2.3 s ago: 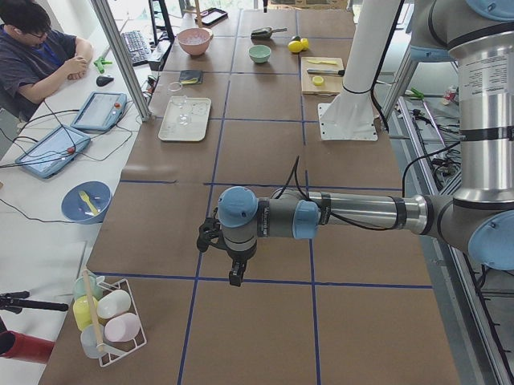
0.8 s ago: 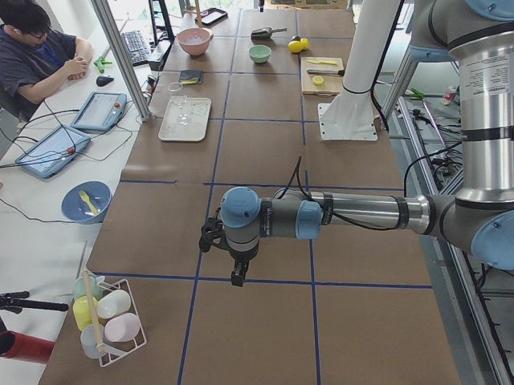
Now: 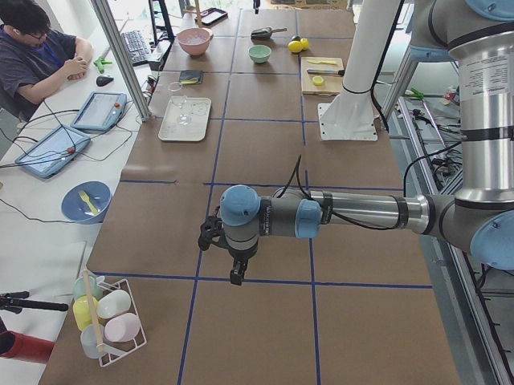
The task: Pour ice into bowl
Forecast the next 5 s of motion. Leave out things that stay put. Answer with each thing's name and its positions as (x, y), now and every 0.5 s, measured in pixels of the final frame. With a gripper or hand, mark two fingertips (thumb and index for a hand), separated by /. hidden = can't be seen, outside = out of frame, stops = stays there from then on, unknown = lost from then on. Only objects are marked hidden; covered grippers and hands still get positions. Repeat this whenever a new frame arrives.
green bowl: (259, 54) (259, 54) (259, 54) (259, 54) (259, 54) (257, 54) (255, 54) (253, 60) (251, 76) (253, 98) (255, 118)
robot's right gripper: (258, 15)/(256, 10) (256, 31)/(255, 26) (258, 44)/(258, 37) (259, 50)/(259, 45) (260, 52)/(260, 48) (260, 50)/(260, 50) (257, 48)/(257, 48) (252, 60)/(252, 60) (256, 79)/(256, 79) (258, 102)/(258, 102) (257, 113)/(257, 112)

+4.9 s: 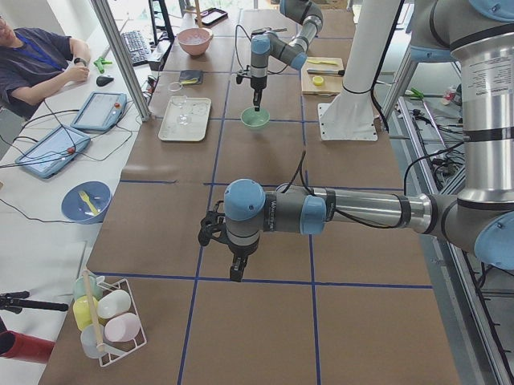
hand on the right: (77, 67)/(80, 75) (77, 67)/(80, 75) (77, 67)/(80, 75) (81, 66)/(85, 71) (88, 64)/(94, 63) (95, 61)/(102, 64) (97, 62)/(105, 63) (97, 62)/(107, 62) stops
robot's left gripper: (239, 276)/(247, 247) (241, 278)/(250, 249) (242, 278)/(250, 249) (242, 279)/(250, 250) (237, 275)/(246, 247) (221, 265)/(232, 238) (199, 247)/(216, 222) (185, 223)/(204, 201) (202, 212)/(219, 191) (214, 205)/(226, 184) (222, 205)/(230, 184)
robot's right gripper: (257, 112)/(257, 112) (257, 114)/(257, 114) (256, 115)/(256, 113) (248, 107)/(251, 99) (243, 70)/(245, 61) (236, 33)/(234, 25) (242, 12)/(238, 4) (253, 4)/outside (257, 5)/outside stops

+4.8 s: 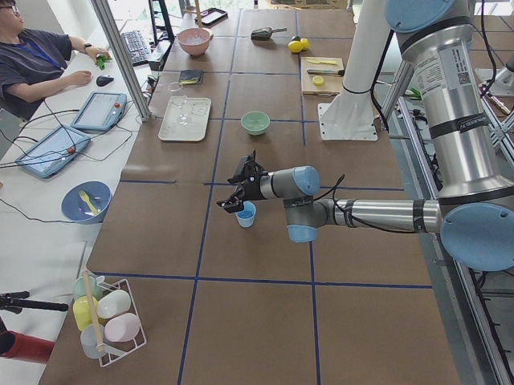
green plastic tool: (101, 60) (101, 55) (99, 55) (97, 56) (96, 57) (95, 56) (95, 56) (94, 56) (91, 54) (87, 53) (85, 54)
hand on the right: (96, 62)/(106, 61) (96, 58)/(105, 56) (94, 58)/(103, 57) (93, 58)/(102, 58) (92, 57)/(101, 59) (91, 57)/(100, 59) (91, 57)/(100, 59) (90, 56)/(100, 59) (87, 54)/(97, 58) (83, 53)/(94, 58) (83, 54)/(93, 61)
robot's left gripper: (220, 203)/(229, 183) (224, 204)/(232, 183) (226, 206)/(234, 185) (223, 204)/(232, 184) (223, 202)/(231, 182) (223, 207)/(231, 186) (220, 207)/(228, 187) (220, 211)/(226, 190) (234, 218)/(237, 197) (241, 216)/(245, 196) (246, 217)/(249, 198)

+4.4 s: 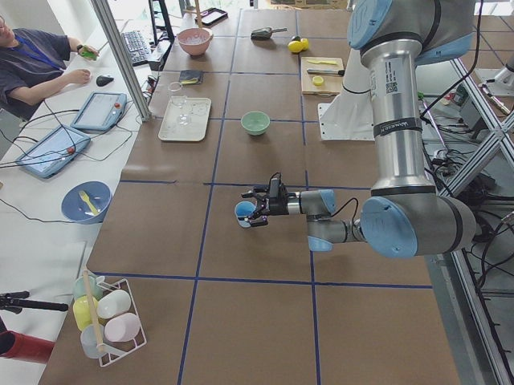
hand on the left: (85, 70)/(91, 72) (83, 64)/(89, 67) (82, 57)/(88, 61) stops
robot's left gripper: (240, 217)/(243, 197) (245, 216)/(249, 197) (246, 217)/(249, 197) (246, 213)/(250, 193) (246, 215)/(250, 195) (246, 219)/(250, 199) (246, 222)/(250, 202) (246, 221)/(250, 202) (246, 221)/(250, 202) (243, 224)/(248, 205) (242, 227)/(246, 208)

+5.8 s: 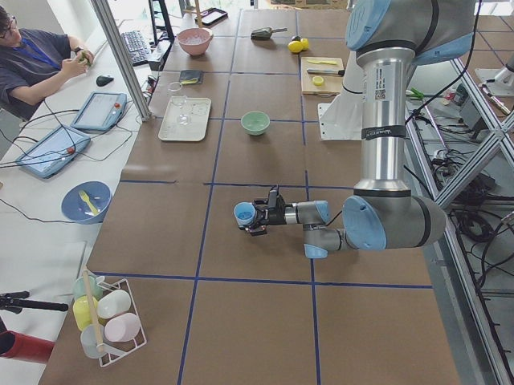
light blue cup: (245, 214) (245, 215) (244, 214) (242, 201) (239, 188) (237, 173) (235, 153) (232, 133) (236, 124) (244, 122) (251, 121)
robot's left gripper: (240, 227)/(243, 208) (238, 226)/(241, 208) (238, 228)/(241, 210) (237, 220)/(240, 207) (234, 205)/(238, 193) (227, 180)/(233, 173) (223, 150)/(230, 146) (222, 134)/(229, 132) (223, 125)/(230, 128) (236, 120)/(241, 128) (244, 116)/(248, 127)

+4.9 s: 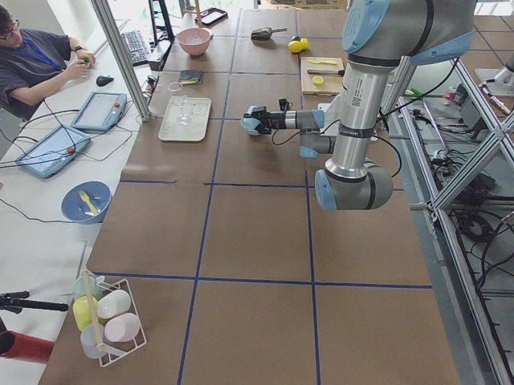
light blue cup: (251, 121) (250, 120) (249, 119) (248, 118) (247, 117) (243, 113) (237, 120) (232, 138) (227, 156) (222, 177) (217, 197)
robot's left gripper: (244, 117)/(247, 127) (244, 113)/(246, 125) (241, 112)/(243, 125) (241, 111)/(242, 125) (241, 111)/(242, 124) (237, 107)/(239, 120) (224, 113)/(228, 123) (214, 136)/(224, 138) (217, 169)/(227, 163) (213, 196)/(220, 185) (211, 214)/(215, 200)

